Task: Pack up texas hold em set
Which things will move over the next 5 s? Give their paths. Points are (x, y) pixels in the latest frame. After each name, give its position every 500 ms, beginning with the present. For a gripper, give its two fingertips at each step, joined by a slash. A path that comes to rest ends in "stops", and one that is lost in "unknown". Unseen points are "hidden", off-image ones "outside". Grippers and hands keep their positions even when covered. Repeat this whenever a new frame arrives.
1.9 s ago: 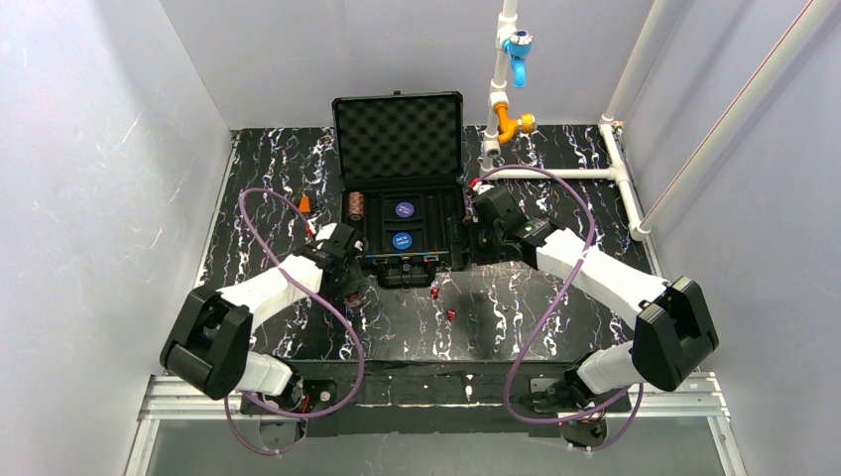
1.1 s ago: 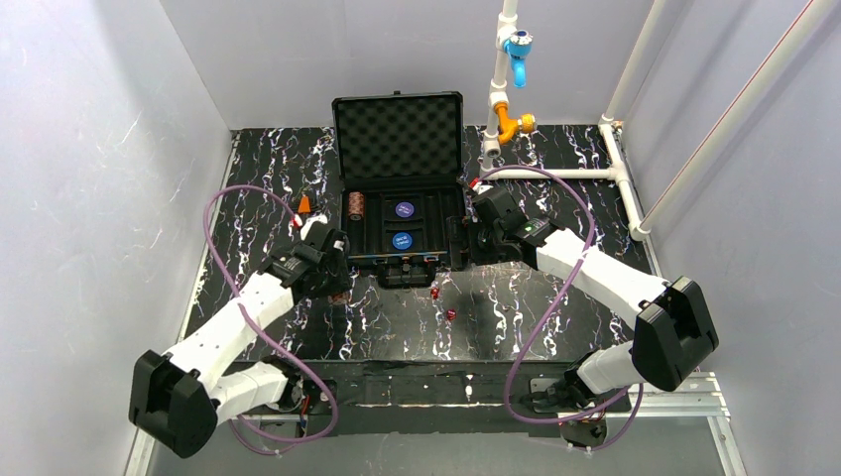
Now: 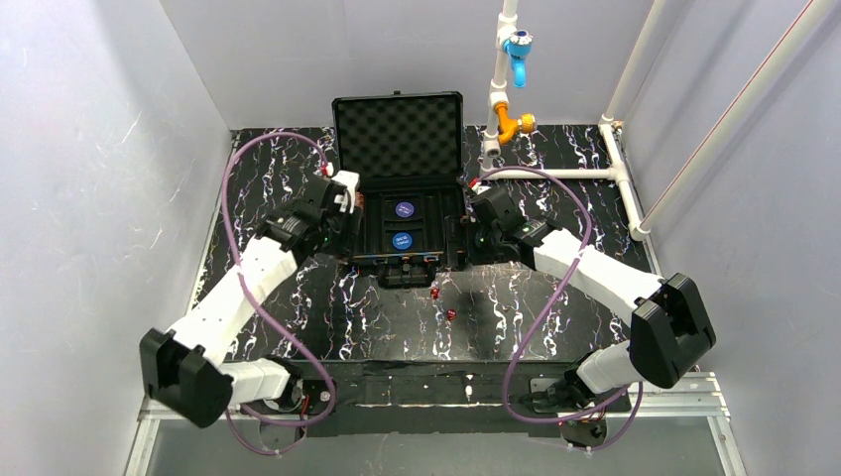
stack of red-brown poker chips: (343, 262) (347, 239) (350, 238) (350, 236) (352, 233) stops
left gripper: (338, 260)/(352, 256) (341, 240)/(356, 238) (343, 238)/(360, 236) (343, 234)/(362, 231) (345, 228)/(368, 225) (345, 228)/(369, 225) (341, 237)/(359, 236) (341, 244)/(355, 242) (346, 245)/(358, 243) stops

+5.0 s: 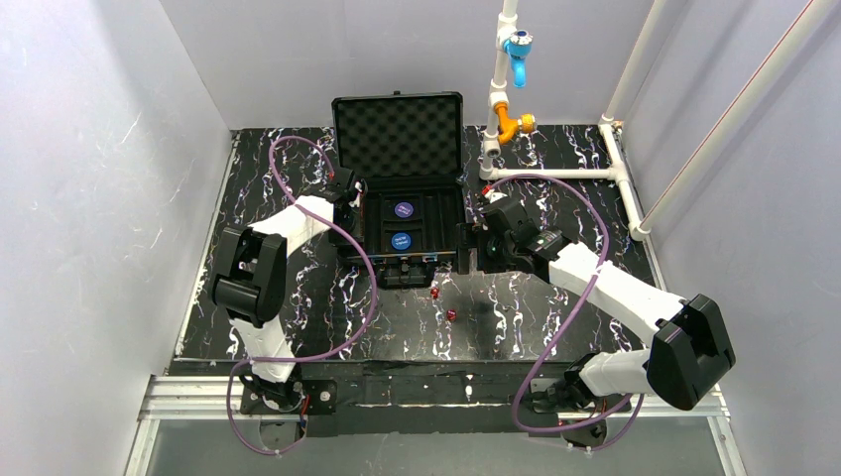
left gripper: (348, 246)/(359, 243) (344, 242)/(357, 236) (336, 238)/(348, 221) (327, 268)/(325, 241) (313, 282)/(298, 234) (313, 296)/(298, 246) stops
right gripper: (464, 274)/(486, 271) (464, 274)/(486, 271) (464, 274)/(486, 271) (455, 278)/(477, 276) (439, 285)/(461, 281) (424, 296)/(444, 291) (425, 297)/(443, 292) (426, 296)/(441, 292) (428, 296)/(439, 292) (428, 296)/(439, 292) (423, 286)/(433, 282)

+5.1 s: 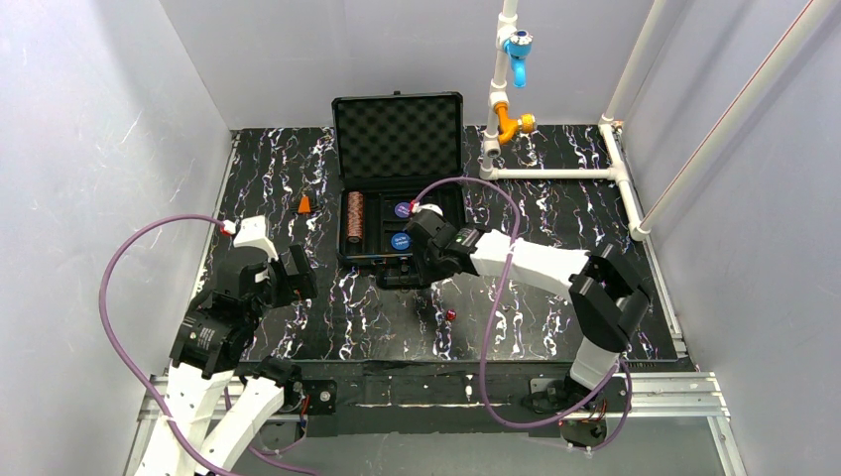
right gripper: (422, 284)/(432, 280) (396, 265)/(407, 262) (368, 250)/(379, 247) (351, 250)/(361, 247) (351, 250)/(361, 247) (351, 250)/(361, 247) (350, 250)/(363, 247) (349, 250)/(364, 247) (352, 246)/(369, 243) (365, 239)/(384, 232) (401, 259)/(422, 253)

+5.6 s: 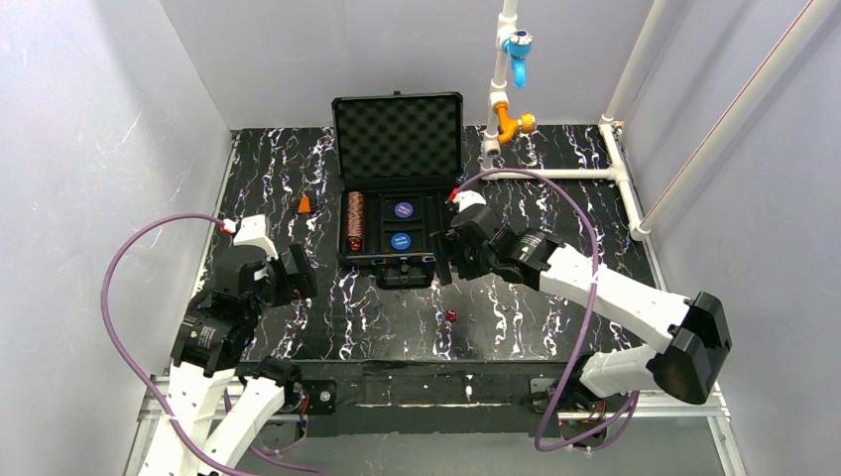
right gripper: (444, 284)/(467, 279) (453, 297)/(475, 292) (455, 311)/(474, 306) (454, 319)/(471, 315) (450, 319)/(465, 316) (447, 317)/(461, 314) (446, 316)/(457, 312) (440, 311)/(450, 308) (425, 299)/(435, 296) (395, 265)/(405, 263) (365, 232)/(375, 230)

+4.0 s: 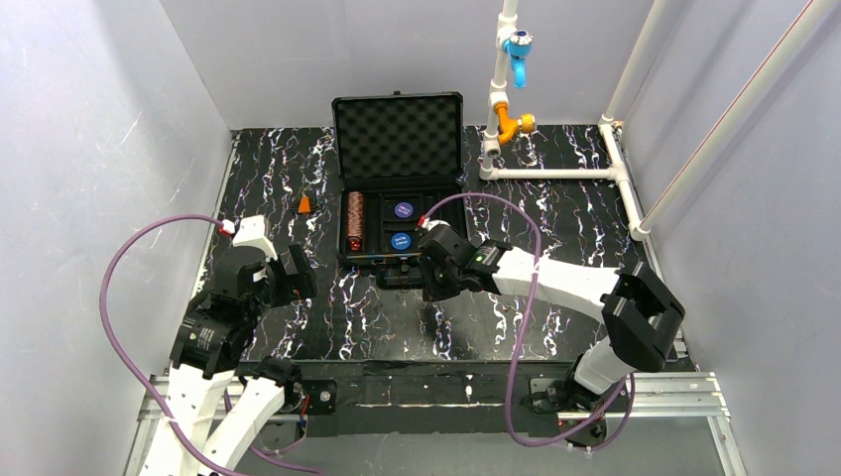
left gripper: (313, 296)/(297, 246) (312, 296)/(296, 246) (312, 297)/(295, 247) (305, 299)/(284, 252) (299, 300)/(275, 255) stops
right gripper: (427, 301)/(438, 298) (397, 268)/(408, 266) (367, 234)/(377, 233) (352, 229)/(363, 228) (349, 238)/(360, 237) (348, 245)/(359, 244) (350, 252)/(360, 249) (349, 252)/(361, 249) (349, 246)/(364, 243) (349, 225)/(368, 222) (360, 201)/(380, 206)

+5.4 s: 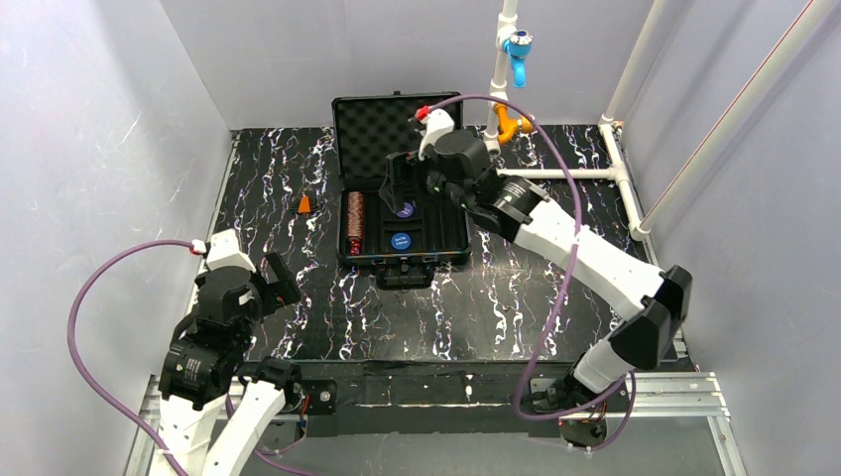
black poker case: (401, 185) (401, 185) (401, 185) (401, 185) (401, 185) (401, 185) (400, 192) (397, 211) (393, 230) (392, 238) (392, 238)
stack of red-brown poker chips: (355, 230) (355, 230) (355, 230) (355, 230) (355, 230) (355, 230) (351, 232) (346, 250) (340, 267) (338, 275) (338, 275)
red die: (355, 246) (355, 246) (355, 246) (355, 246) (355, 246) (355, 246) (349, 249) (342, 268) (336, 287) (334, 295) (334, 295)
red die: (355, 251) (355, 251) (355, 251) (355, 251) (355, 251) (355, 251) (348, 254) (342, 274) (335, 293) (332, 301) (332, 301)
right gripper: (384, 197)/(398, 214) (419, 162)/(441, 168) (413, 142)/(433, 146) (437, 160)/(453, 164) (448, 215)/(463, 214) (460, 243)/(475, 242) (459, 255)/(475, 252) (445, 261)/(463, 259) (430, 268)/(451, 266) (426, 223)/(447, 224) (447, 202)/(464, 201)

